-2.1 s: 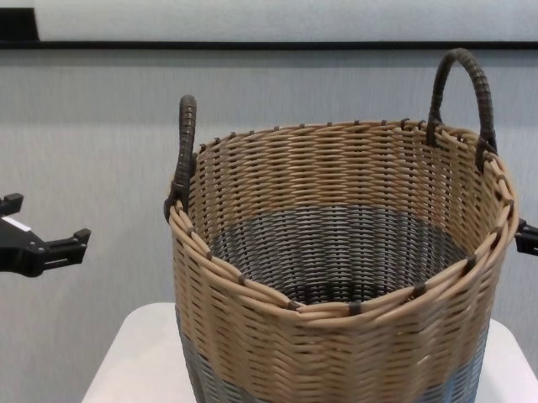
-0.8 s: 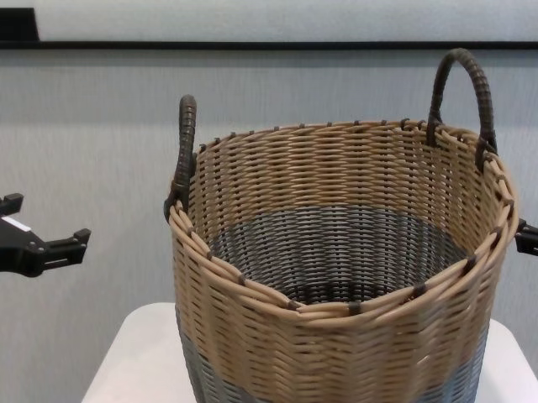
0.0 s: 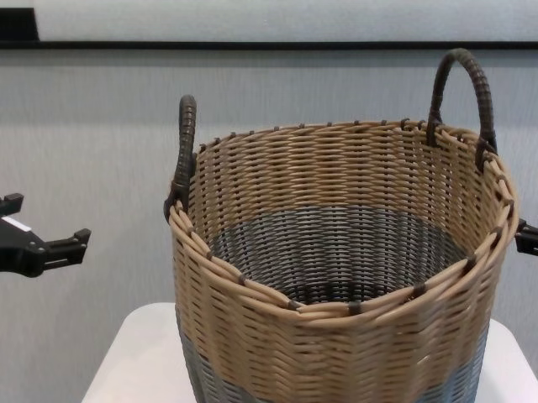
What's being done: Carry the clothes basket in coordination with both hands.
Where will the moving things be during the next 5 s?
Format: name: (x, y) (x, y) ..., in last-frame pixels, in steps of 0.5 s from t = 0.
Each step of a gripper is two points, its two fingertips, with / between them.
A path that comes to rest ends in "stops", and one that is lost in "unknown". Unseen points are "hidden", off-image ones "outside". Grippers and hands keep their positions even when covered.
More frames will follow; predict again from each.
robot's left gripper: (22, 183)/(85, 217) (28, 176)/(90, 213) (25, 150)/(88, 189) (17, 92)/(82, 131) (41, 44)/(108, 74) (88, 32)/(154, 56) (118, 73)/(181, 87) (143, 98)/(205, 101) (158, 104)/(219, 107) (167, 115)/(226, 121) (171, 129)/(230, 134)
robot's right gripper: (505, 223)/outside (512, 219)/outside (527, 212)/outside (528, 212)/outside (526, 217)/outside (524, 225)/outside (523, 229)/outside (523, 231)/outside (525, 232)/outside stops

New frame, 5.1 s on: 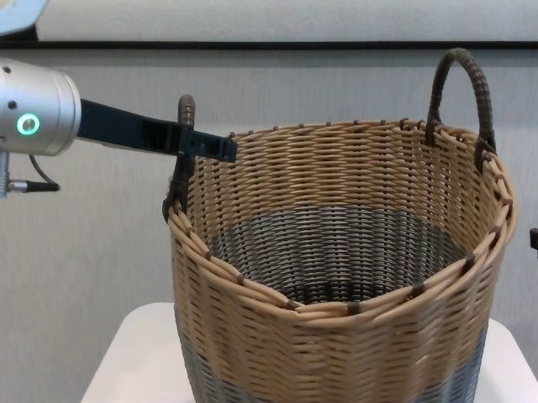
robot's right gripper: (528, 235)/outside (535, 230)/outside outside (536, 161)/outside (522, 85)/outside (494, 60)/outside (448, 86)/(511, 82) (425, 102)/(486, 94) (410, 107)/(470, 95) (397, 112)/(455, 100) (391, 115)/(447, 109)

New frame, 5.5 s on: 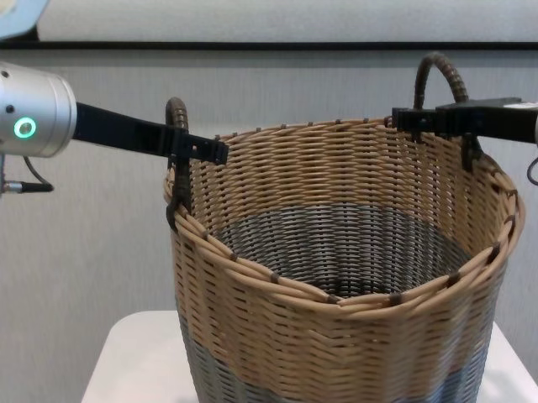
woven clothes basket: (340, 264) (340, 264) (340, 264) (338, 264) (335, 264) (333, 264) (332, 264) (329, 259) (323, 238) (317, 217) (318, 205)
robot's left gripper: (166, 131)/(223, 139) (166, 131)/(223, 139) (170, 132)/(220, 139) (179, 133)/(209, 137) (187, 134)/(197, 136) (189, 135)/(191, 135) (190, 133)/(192, 133) (191, 113)/(192, 113) (194, 66)/(196, 66) (195, 17)/(196, 17) outside
robot's right gripper: (390, 119)/(448, 112) (391, 121)/(449, 114) (393, 121)/(447, 114) (400, 120)/(439, 115) (412, 118)/(430, 116) (421, 118)/(426, 117) (422, 116)/(425, 116) (424, 100)/(427, 100) (429, 70)/(432, 70) (435, 37)/(439, 37) (438, 8)/(441, 8)

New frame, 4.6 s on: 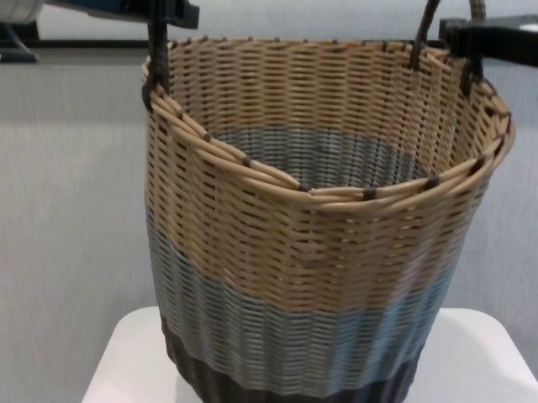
woven clothes basket: (316, 212) (318, 203) (320, 195) stops
robot's left gripper: (194, 9)/(195, 9) outside outside stops
robot's right gripper: (436, 31)/(440, 30) (438, 4)/(442, 4) outside outside stops

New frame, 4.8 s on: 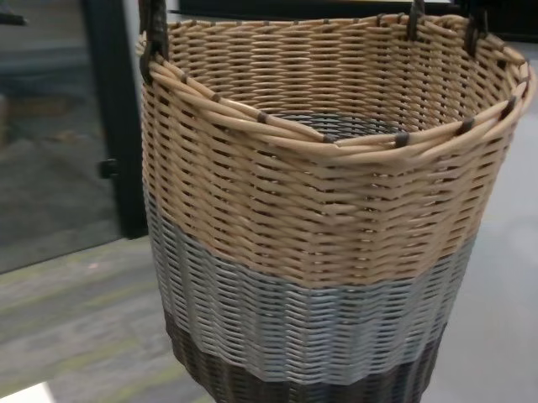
woven clothes basket: (323, 193) (321, 194) (322, 194) (323, 193) (321, 192) (321, 193) (321, 194) (325, 194) (332, 193) (336, 192) (337, 193)

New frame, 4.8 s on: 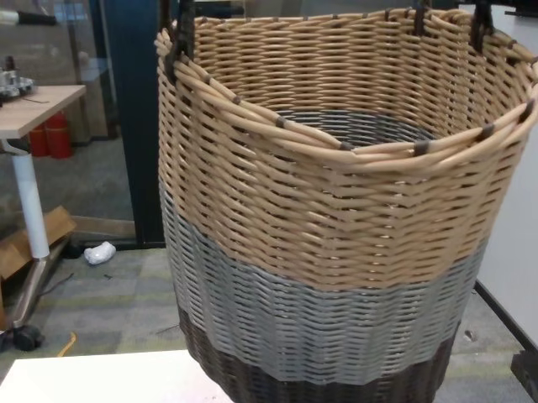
woven clothes basket: (336, 192) (336, 195) (304, 207) (272, 219) (202, 243) (167, 263) (137, 288) (110, 294) (103, 305) (99, 311) (99, 312)
robot's left gripper: outside outside outside outside (110, 18)/(112, 17) (74, 58)/(76, 58) (37, 89)/(39, 89) outside outside outside outside
robot's right gripper: outside outside outside outside (283, 18)/(286, 17) (239, 51)/(243, 50) (215, 84)/(217, 83) (192, 103)/(195, 101) (174, 116)/(177, 114) (176, 129)/(179, 128) (195, 137)/(198, 136)

